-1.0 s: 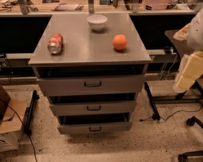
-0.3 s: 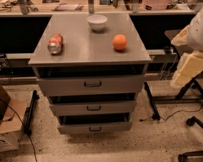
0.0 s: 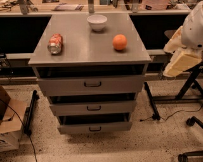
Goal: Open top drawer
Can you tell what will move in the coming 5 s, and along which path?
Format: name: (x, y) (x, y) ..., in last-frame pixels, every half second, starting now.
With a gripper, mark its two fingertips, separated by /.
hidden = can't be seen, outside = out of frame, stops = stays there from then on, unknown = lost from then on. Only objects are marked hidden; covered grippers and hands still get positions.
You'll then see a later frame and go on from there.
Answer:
gray drawer with black handle: (91, 81) (91, 81) (91, 81) (91, 81) (91, 81) (91, 81) (91, 81) (91, 81) (91, 81) (91, 82) (91, 86)
robot gripper with yellow fingers: (165, 50)/(166, 75) (163, 50)/(164, 79) (156, 47)/(158, 96) (144, 59)/(143, 101) (139, 63)/(137, 101) (137, 66)/(134, 100) (132, 69)/(128, 101) (128, 71)/(123, 102) (126, 72)/(120, 101) (123, 75)/(118, 95) (121, 81)/(120, 91)

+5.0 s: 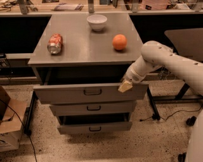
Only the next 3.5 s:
gray drawer with black handle: (91, 86) (91, 89) (91, 86) (91, 87) (91, 90) (91, 94) (91, 96) (91, 98)
robot gripper with yellow fingers: (121, 81)/(120, 91) (120, 86)/(121, 95) (121, 81)/(119, 91) (122, 81)/(120, 99) (122, 89)/(124, 98) (123, 94)/(125, 103) (124, 98)/(125, 108) (125, 99)/(126, 120)

